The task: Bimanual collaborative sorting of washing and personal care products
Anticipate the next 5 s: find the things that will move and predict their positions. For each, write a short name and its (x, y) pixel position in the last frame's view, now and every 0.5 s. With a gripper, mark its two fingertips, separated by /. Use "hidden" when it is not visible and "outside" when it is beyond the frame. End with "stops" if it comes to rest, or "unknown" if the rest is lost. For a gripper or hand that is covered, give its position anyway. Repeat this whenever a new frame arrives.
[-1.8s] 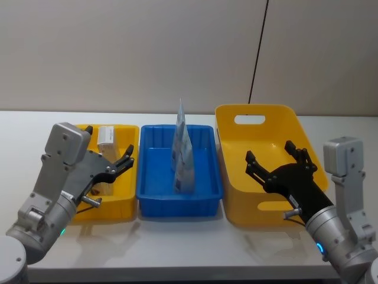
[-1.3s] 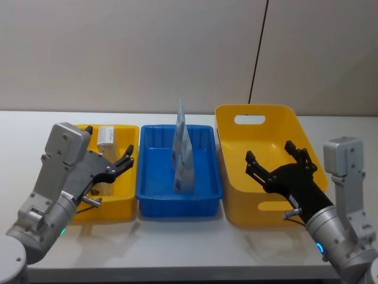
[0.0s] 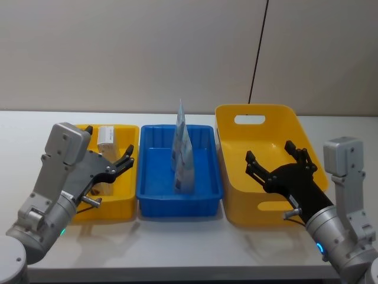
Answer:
robot's left gripper: (91, 129)/(130, 148) (91, 129)/(130, 148) (91, 129)/(130, 148) (88, 136)/(126, 153) (81, 155)/(119, 167) (78, 166)/(116, 177) (75, 167)/(112, 178) (71, 166)/(108, 175) (70, 167)/(106, 172) (68, 164)/(104, 166) (70, 168)/(105, 170)

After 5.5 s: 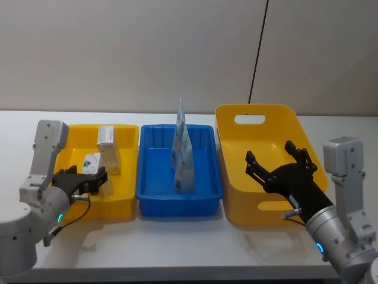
white marbled soap box: (96, 175) (95, 174) (96, 171) (100, 151) (113, 136) (131, 134) (154, 155) (176, 183) (188, 201) (192, 208) (194, 212)
robot's left gripper: (76, 168)/(101, 171) (81, 170)/(96, 171) (82, 167)/(96, 168) (86, 139)/(100, 144) (101, 117)/(113, 125) (121, 118)/(132, 130) (145, 138)/(153, 152) (170, 166)/(175, 183) (182, 181)/(185, 199) (186, 188)/(189, 206) (187, 190)/(190, 208)

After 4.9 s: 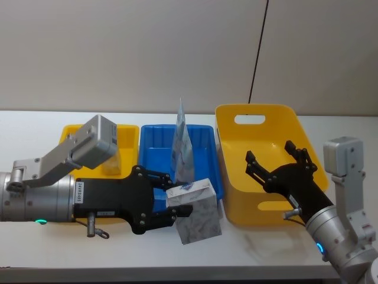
robot's right gripper: (249, 153)/(288, 142) (249, 153)/(287, 142) (245, 156)/(282, 141) (248, 164)/(278, 140) (252, 177)/(275, 145) (245, 189)/(263, 153) (235, 208)/(247, 169) (226, 219)/(235, 179) (218, 227)/(225, 185) (207, 231)/(213, 187) (201, 233)/(205, 189)

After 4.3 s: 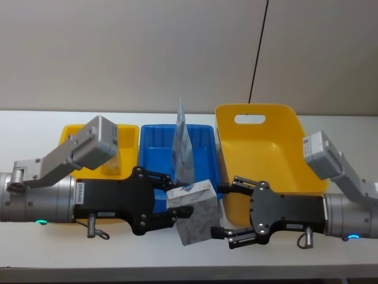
white marbled soap box: (194, 212) (194, 212) (194, 212) (194, 212) (195, 210) (196, 206) (206, 204) (226, 196) (247, 175) (265, 152) (279, 136)
robot's left gripper: (188, 191)/(191, 209) (188, 191)/(191, 209) (188, 191)/(191, 209) (188, 190)/(190, 209) (188, 190)/(190, 209) (187, 182)/(193, 219) (186, 176)/(192, 224) (177, 161)/(189, 206) (163, 151)/(180, 191) (156, 163)/(176, 201) (151, 171)/(173, 208)
robot's right gripper: (211, 230)/(217, 186) (203, 233)/(207, 188) (199, 233)/(203, 190) (198, 224)/(200, 199) (199, 218)/(200, 204) (199, 214)/(201, 201) (208, 213)/(210, 200) (229, 207)/(231, 194) (250, 185)/(255, 174) (266, 158)/(274, 149) (279, 140)/(288, 133)

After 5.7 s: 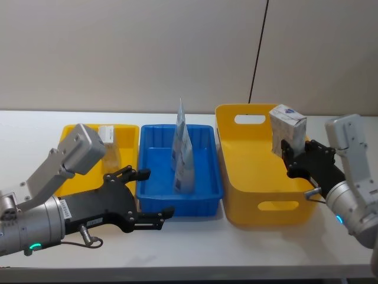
white marbled soap box: (288, 133) (285, 135) (279, 153) (268, 192) (258, 192) stops
robot's right gripper: (286, 141)/(297, 137) (283, 145)/(294, 142) (282, 144)/(293, 141) (273, 146)/(302, 138) (269, 147)/(305, 137) (248, 146)/(283, 134) (222, 141)/(257, 126) (202, 141)/(238, 126) (188, 143)/(224, 129) (178, 148)/(213, 133) (174, 149)/(207, 134)

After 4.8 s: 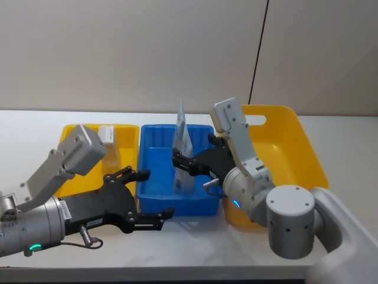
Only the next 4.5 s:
light blue refill pouch: (184, 162) (184, 162) (184, 162) (186, 162) (188, 163) (187, 157) (190, 146) (208, 111) (247, 77) (275, 85)
robot's right gripper: (175, 150)/(209, 135) (172, 149)/(206, 134) (174, 149)/(203, 136) (182, 146)/(195, 140) (189, 144)/(190, 143) (190, 141)/(191, 141) (194, 124)/(195, 124) (219, 84)/(221, 84) (266, 47)/(268, 47) (292, 58)/(294, 58)

